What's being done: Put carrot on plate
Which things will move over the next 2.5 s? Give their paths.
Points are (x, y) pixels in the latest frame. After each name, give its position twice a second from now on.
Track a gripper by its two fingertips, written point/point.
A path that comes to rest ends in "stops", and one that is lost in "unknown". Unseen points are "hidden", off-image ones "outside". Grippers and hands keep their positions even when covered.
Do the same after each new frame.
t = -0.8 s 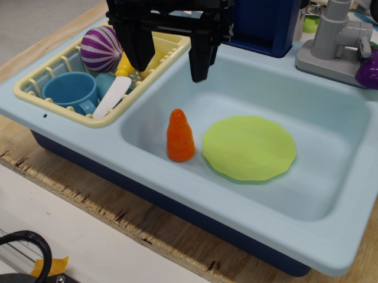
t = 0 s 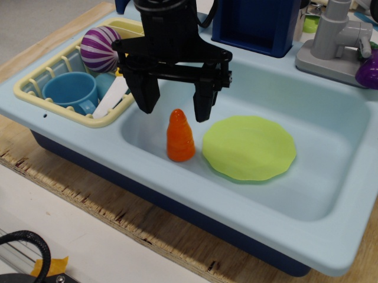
orange toy carrot: (180, 138) (180, 138) (180, 138) (182, 139) (186, 123) (220, 109)
black robot gripper: (148, 113)/(202, 121) (150, 121)/(203, 129) (156, 127)/(203, 136) (165, 133)/(196, 138) (171, 117)/(198, 122) (204, 104)/(231, 110)

